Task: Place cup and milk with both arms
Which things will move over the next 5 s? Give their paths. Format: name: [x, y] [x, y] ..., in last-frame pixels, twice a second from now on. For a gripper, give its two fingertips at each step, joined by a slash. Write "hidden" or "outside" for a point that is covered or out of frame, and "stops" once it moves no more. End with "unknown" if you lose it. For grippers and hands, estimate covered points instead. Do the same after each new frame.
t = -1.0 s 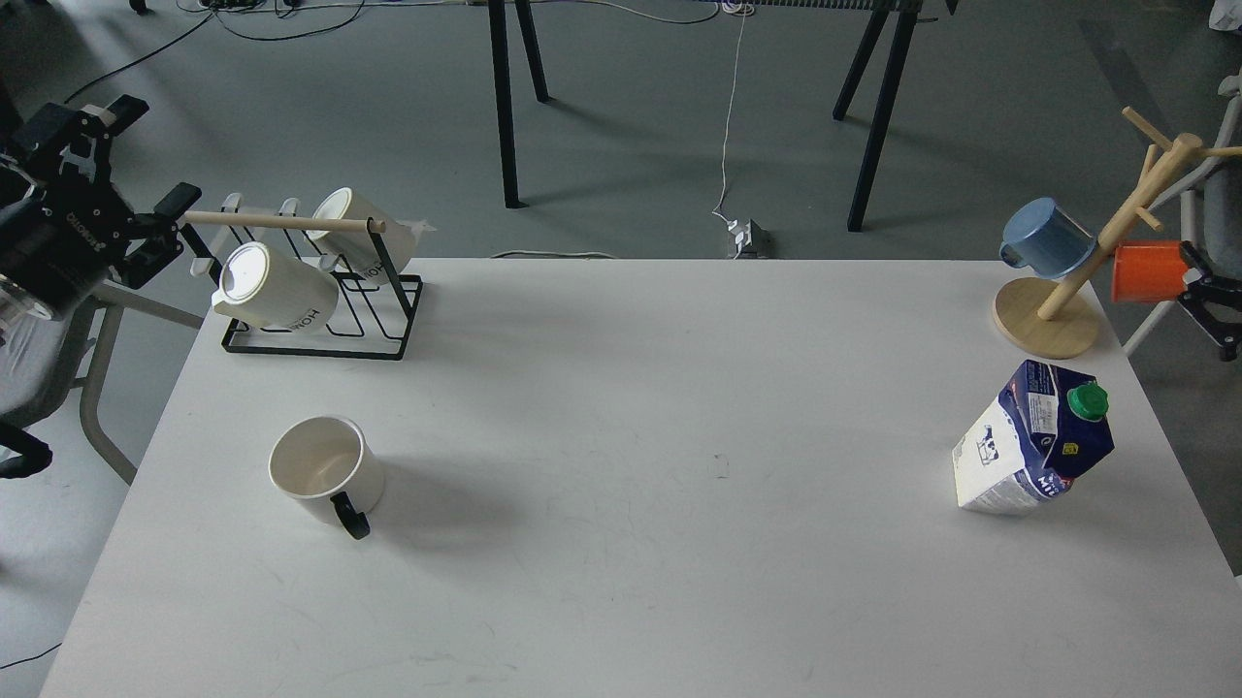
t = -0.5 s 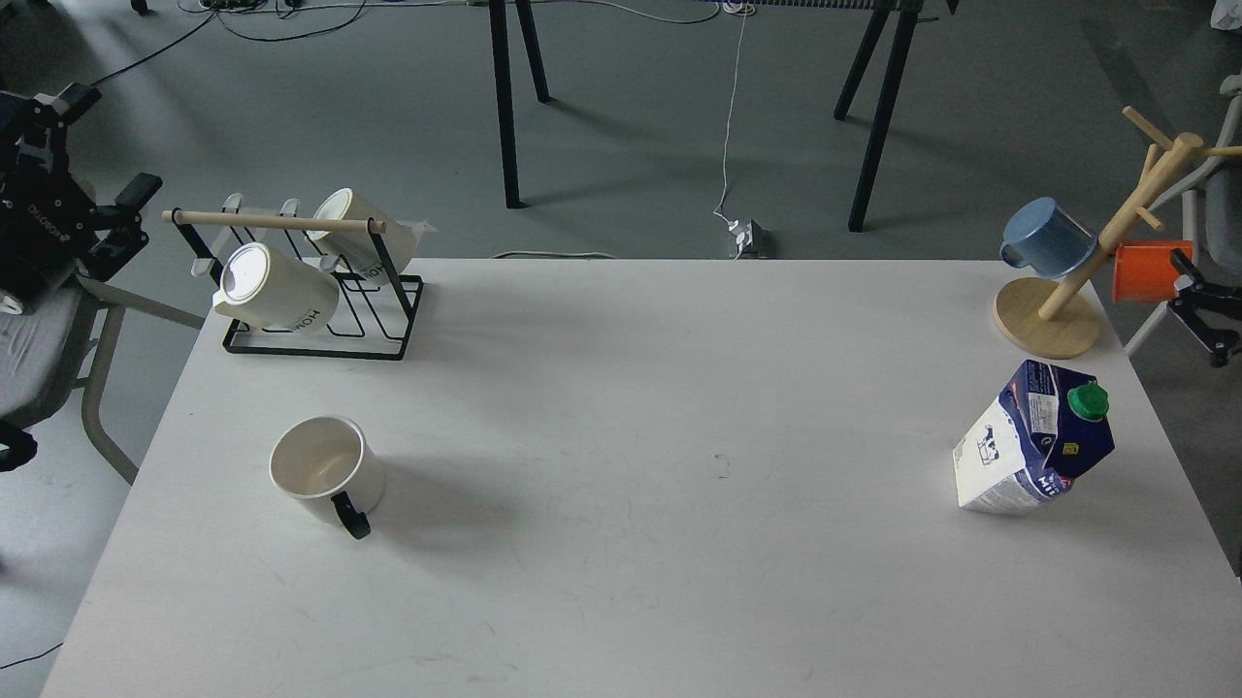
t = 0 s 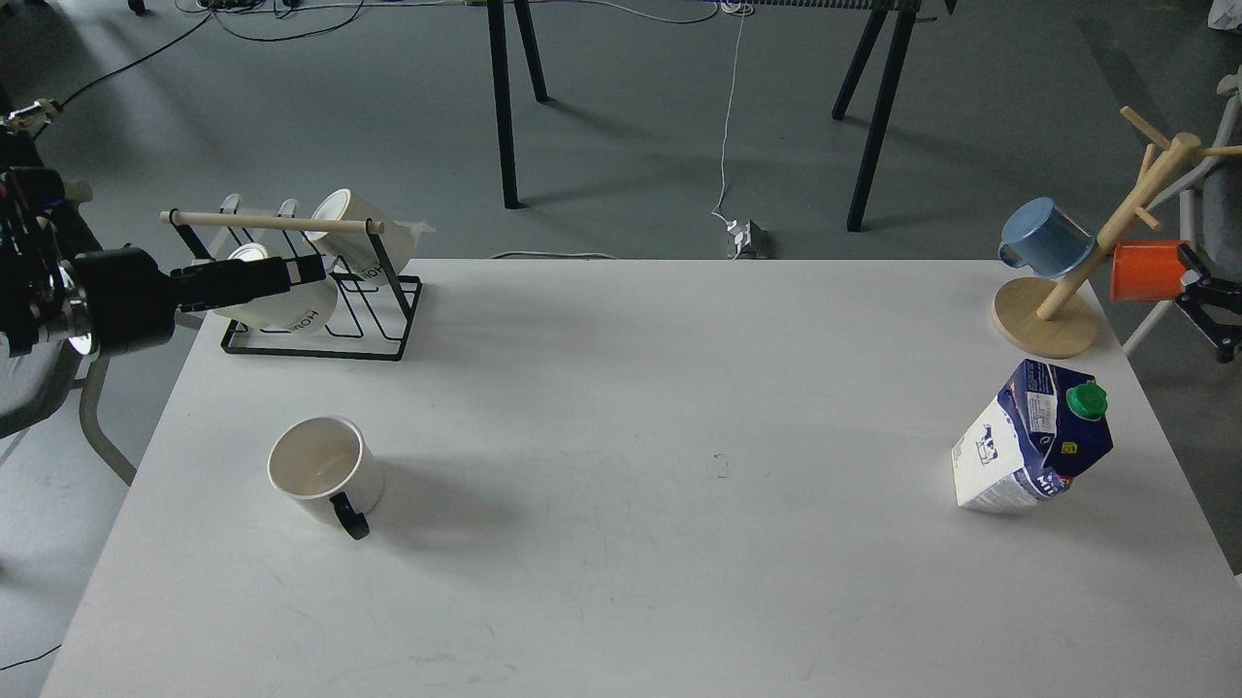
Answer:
white mug with black handle: [326, 473] [326, 473] [326, 473] [326, 473] [400, 458] [532, 427] [582, 457] [614, 483] [631, 493] stops
robot's left gripper: [306, 243]/[258, 257] [334, 398]/[277, 360] [325, 440]/[269, 407] [315, 439]/[308, 435] [322, 440]/[317, 437] [502, 387]/[497, 384] [623, 440]/[618, 436] [615, 467]/[603, 458] [628, 405]/[587, 392] [434, 171]/[432, 221] [426, 180]/[427, 233]
robot's right gripper: outside/[1188, 247] outside/[1190, 264] outside/[1191, 270] outside/[1192, 279] outside/[1193, 289] outside/[1220, 301] outside/[1240, 306] outside outside outside [1132, 554]/[1049, 579]

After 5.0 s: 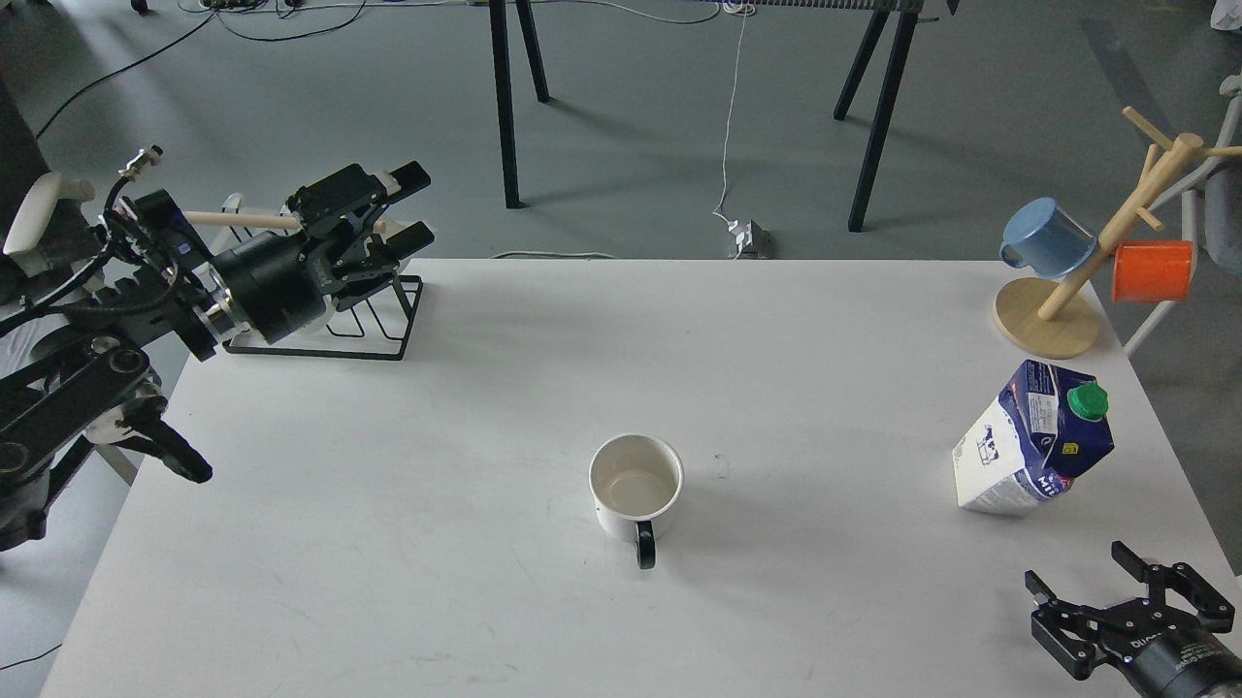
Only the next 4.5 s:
blue and white milk carton: [1029, 440] [1027, 438] [1019, 428] [990, 422] [924, 409] [782, 430] [757, 458] [759, 469] stops
robot's left gripper: [426, 181]/[426, 233] [420, 212]/[420, 264] [418, 225]/[418, 277] [410, 231]/[409, 284] [401, 236]/[400, 288] [399, 236]/[397, 289] [400, 243]/[398, 295] [401, 244]/[399, 297] [400, 244]/[397, 296] [382, 259]/[378, 312]
robot's right gripper: [1121, 553]/[1039, 578] [1067, 486]/[989, 513] [1036, 435]/[960, 458] [998, 436]/[967, 447] [942, 417]/[914, 430] [792, 432]/[767, 451] [768, 456]/[739, 481] [792, 458]/[727, 511] [833, 490]/[767, 548] [1162, 418]/[1067, 459]

